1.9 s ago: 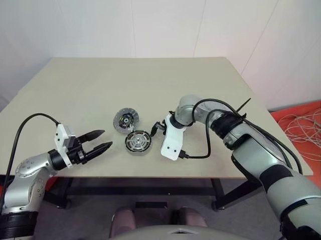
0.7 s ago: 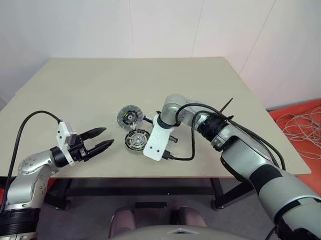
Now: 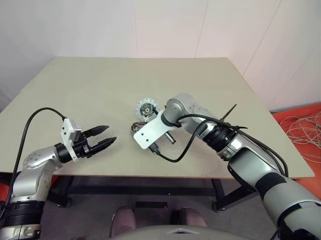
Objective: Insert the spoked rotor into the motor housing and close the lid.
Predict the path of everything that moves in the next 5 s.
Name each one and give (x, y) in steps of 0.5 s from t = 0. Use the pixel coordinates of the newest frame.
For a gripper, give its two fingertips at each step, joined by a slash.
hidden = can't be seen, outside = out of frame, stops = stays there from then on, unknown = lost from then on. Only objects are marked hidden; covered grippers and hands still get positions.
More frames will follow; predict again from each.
round metal motor housing: (142, 134) (144, 133) (144, 133) (144, 134) (144, 134) (143, 134) (144, 133) (145, 132) (146, 130) (148, 132) (149, 134)
round grey hinged lid: (148, 110) (151, 109) (151, 110) (150, 110) (150, 110) (150, 110) (151, 110) (156, 111) (162, 112) (166, 120) (169, 125)
right gripper: (145, 128)/(149, 134) (147, 128)/(150, 134) (148, 128)/(148, 134) (148, 125)/(147, 134) (149, 125)/(151, 134) (150, 125)/(157, 136) (150, 126)/(155, 134) (148, 127)/(153, 133) (148, 126)/(152, 131) (151, 127)/(152, 134) (152, 128)/(150, 137)

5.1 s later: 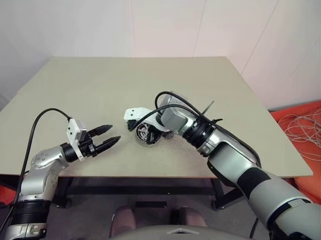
round grey hinged lid: (169, 125) (166, 126) (168, 125) (170, 125) (169, 125) (168, 125) (157, 127) (149, 133) stops
left gripper: (113, 125)/(121, 136) (113, 125)/(121, 136) (113, 124)/(121, 134) (110, 126)/(118, 137) (106, 127)/(114, 138) (108, 124)/(116, 135) (108, 124)/(116, 135) (108, 123)/(116, 134) (109, 130)/(117, 140) (111, 130)/(119, 142) (112, 133)/(120, 143)
right gripper: (152, 128)/(149, 139) (149, 128)/(142, 147) (121, 106)/(118, 129) (189, 56)/(175, 72) (214, 120)/(204, 129) (184, 127)/(182, 129) (162, 124)/(160, 126) (150, 130)/(149, 131) (150, 127)/(149, 129) (150, 116)/(143, 128) (150, 125)/(142, 142)

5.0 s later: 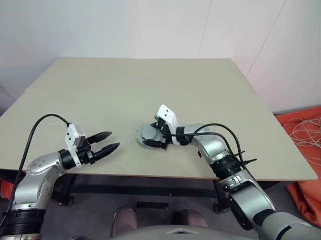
left gripper: (112, 133)/(120, 143) (113, 132)/(120, 143) (114, 131)/(121, 142) (114, 130)/(121, 142) (112, 129)/(120, 140) (108, 122)/(117, 131) (130, 125)/(132, 126) (142, 127)/(143, 128) (143, 127)/(145, 128) stops
right gripper: (150, 125)/(142, 142) (150, 124)/(142, 139) (151, 123)/(143, 136) (151, 123)/(143, 136) (151, 123)/(143, 136) (151, 124)/(144, 137) (151, 123)/(144, 137) (151, 124)/(144, 137) (155, 122)/(146, 139) (164, 118)/(154, 133) (167, 116)/(157, 122)

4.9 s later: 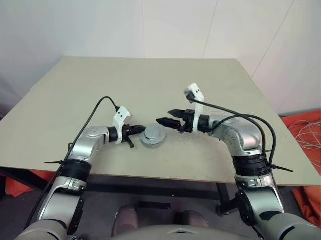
round metal motor housing: (152, 137) (152, 136) (151, 136) (150, 135) (150, 132) (149, 125) (144, 120) (139, 121) (140, 123) (140, 124) (118, 111)
round grey hinged lid: (152, 134) (152, 133) (151, 132) (150, 131) (150, 128) (148, 122) (143, 117) (138, 119) (139, 120) (140, 122) (117, 109)
left gripper: (145, 127)/(146, 128) (143, 128)/(145, 129) (141, 128)/(142, 129) (140, 127)/(141, 129) (123, 124)/(124, 126) (118, 117)/(122, 124) (124, 117)/(131, 128) (131, 113)/(134, 128) (132, 115)/(134, 128) (134, 117)/(134, 127) (112, 106)/(112, 114)
right gripper: (167, 112)/(156, 120) (168, 138)/(161, 131) (160, 138)/(156, 132) (160, 136)/(156, 132) (160, 133)/(156, 129) (159, 126)/(157, 122) (156, 123)/(153, 117) (152, 124)/(149, 119) (152, 124)/(148, 115) (153, 124)/(146, 111) (162, 127)/(154, 118)

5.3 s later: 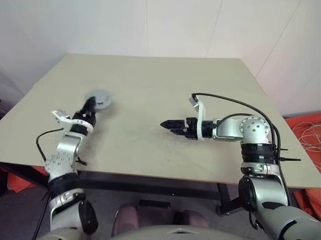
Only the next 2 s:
round metal motor housing: (99, 101) (86, 102) (84, 107) (88, 111) (89, 113)
round grey hinged lid: (99, 99) (86, 100) (83, 105) (87, 109) (89, 111)
left gripper: (94, 97)/(95, 104) (81, 97)/(82, 104) (78, 102)/(80, 108) (81, 102)/(86, 113) (95, 108)/(99, 121)
right gripper: (170, 130)/(160, 125) (170, 120)/(162, 126) (174, 115)/(165, 131) (172, 116)/(164, 134) (173, 117)/(165, 135)

